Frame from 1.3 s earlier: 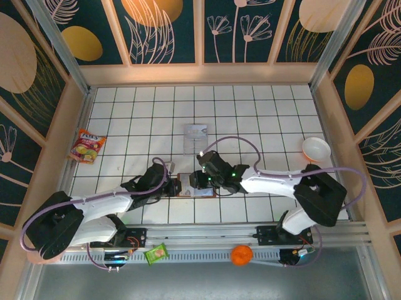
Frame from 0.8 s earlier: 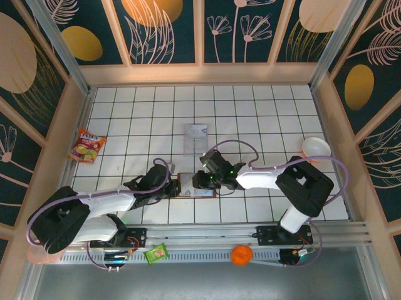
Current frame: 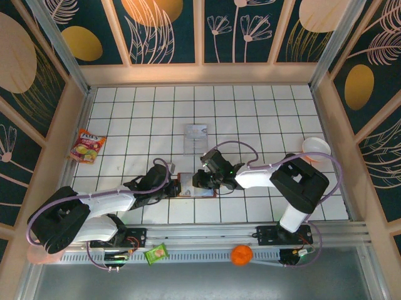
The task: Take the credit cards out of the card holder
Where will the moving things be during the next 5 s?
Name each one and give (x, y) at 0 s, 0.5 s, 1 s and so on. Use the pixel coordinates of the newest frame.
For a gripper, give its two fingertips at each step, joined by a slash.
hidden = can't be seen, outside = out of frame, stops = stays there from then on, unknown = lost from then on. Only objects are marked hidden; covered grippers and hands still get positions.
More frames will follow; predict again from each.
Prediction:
robot's left gripper: (182, 184)/(182, 184) (182, 184)/(182, 184) (180, 183)/(183, 183) (175, 177)/(182, 177) (173, 177)/(181, 176) (173, 177)/(180, 177) (173, 177)/(180, 177) (172, 177)/(180, 177) (172, 177)/(180, 177) (172, 178)/(179, 177) (182, 177)/(184, 177)
robot's right gripper: (191, 181)/(192, 181) (192, 181)/(193, 181) (195, 181)/(198, 182) (188, 177)/(191, 177) (188, 178)/(192, 178) (189, 178)/(192, 177) (188, 178)/(192, 178) (187, 178)/(191, 178) (187, 179)/(191, 178) (189, 180)/(194, 180) (192, 174)/(196, 173)

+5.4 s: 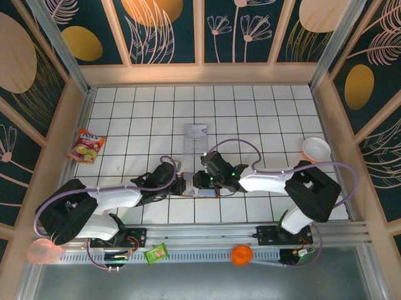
white patterned credit card: (190, 184) (191, 184) (192, 184) (197, 184) (203, 184) (203, 184) (203, 180) (204, 160) (203, 136) (200, 127) (198, 129)
robot's left gripper: (186, 182)/(186, 182) (185, 183)/(185, 183) (185, 183)/(185, 183) (185, 183)/(185, 183) (185, 183)/(185, 183) (186, 182)/(186, 182) (187, 182)/(187, 182) (183, 181)/(187, 182) (174, 179)/(192, 180) (172, 180)/(190, 180) (170, 181)/(189, 181)
robot's right gripper: (192, 180)/(196, 179) (194, 181)/(198, 181) (194, 180)/(197, 180) (198, 180)/(198, 180) (206, 176)/(206, 176) (202, 177)/(204, 177) (201, 178)/(201, 178) (197, 151)/(197, 151) (197, 126)/(197, 126) (196, 117)/(196, 117) (196, 123)/(196, 122)

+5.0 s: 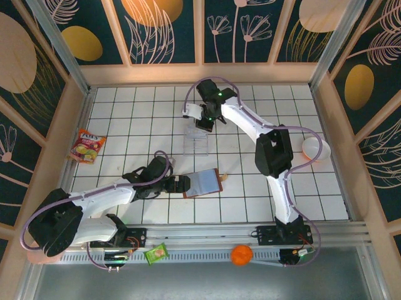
robot's left gripper: (170, 181)/(189, 181) (170, 180)/(189, 179) (161, 177)/(180, 173) (154, 174)/(173, 170) (154, 176)/(173, 171) (157, 176)/(174, 173) (176, 179)/(179, 179) (185, 185)/(185, 185) (187, 184)/(187, 184) (187, 184)/(187, 184) (203, 184)/(204, 184)
robot's right gripper: (196, 123)/(196, 122) (190, 120)/(191, 114) (189, 124)/(195, 119) (183, 183)/(190, 177) (182, 189)/(189, 184) (184, 186)/(184, 186) (185, 180)/(185, 180) (185, 181)/(185, 181) (193, 182)/(196, 181) (201, 174)/(208, 173) (209, 174)/(215, 173)

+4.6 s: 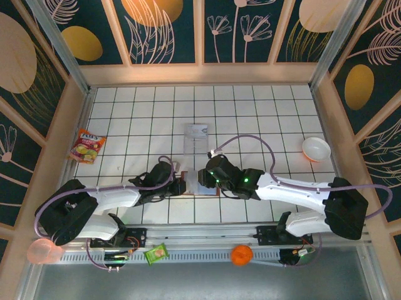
robot's left gripper: (187, 184)/(188, 184) (208, 187)/(208, 187) (204, 182)/(205, 182) (189, 179)/(191, 179) (188, 179)/(189, 179) (187, 181)/(188, 181) (188, 181)/(188, 181) (189, 180)/(189, 180) (190, 180)/(190, 180) (184, 178)/(186, 178) (182, 181)/(184, 181)
robot's right gripper: (198, 172)/(205, 171) (212, 172)/(218, 171) (212, 176)/(214, 175) (206, 184)/(206, 184) (190, 177)/(195, 176) (190, 180)/(195, 180) (190, 181)/(195, 180) (193, 180)/(199, 180) (192, 175)/(196, 175) (192, 179)/(195, 179) (192, 181)/(196, 181)

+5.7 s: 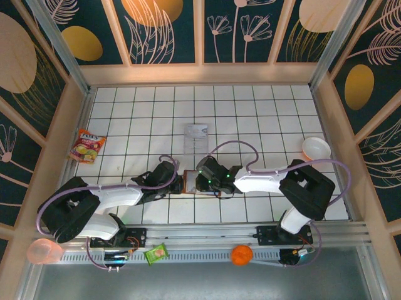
robot's right gripper: (196, 182)/(201, 181) (195, 174)/(198, 174) (196, 180)/(198, 180) (196, 180)/(199, 180) (197, 181)/(198, 181) (204, 182)/(204, 182) (198, 179)/(201, 179) (198, 180)/(200, 180) (197, 178)/(199, 178) (201, 178)/(201, 178) (209, 179)/(209, 179)

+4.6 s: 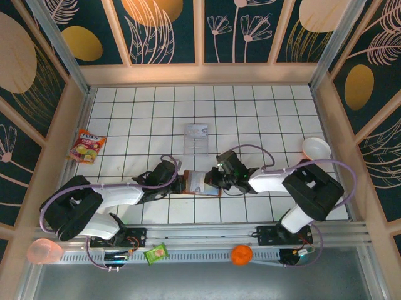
white patterned credit card: (198, 182) (201, 182) (204, 182) (203, 182) (202, 182) (202, 182) (202, 182) (207, 178) (210, 159) (204, 139) (201, 136)
robot's left gripper: (186, 181)/(186, 181) (184, 180)/(184, 180) (190, 178)/(191, 178) (194, 176)/(194, 176) (202, 177)/(202, 177) (198, 180)/(198, 180) (198, 181)/(198, 181) (196, 181)/(196, 181) (184, 168)/(199, 168) (169, 173)/(187, 172) (162, 172)/(182, 170)
robot's right gripper: (203, 178)/(203, 178) (209, 179)/(210, 179) (209, 177)/(209, 177) (208, 179)/(208, 179) (207, 179)/(207, 179) (204, 178)/(208, 178) (202, 178)/(206, 179) (210, 176)/(210, 176) (206, 147)/(207, 147) (195, 127)/(195, 126) (192, 119)/(192, 119)

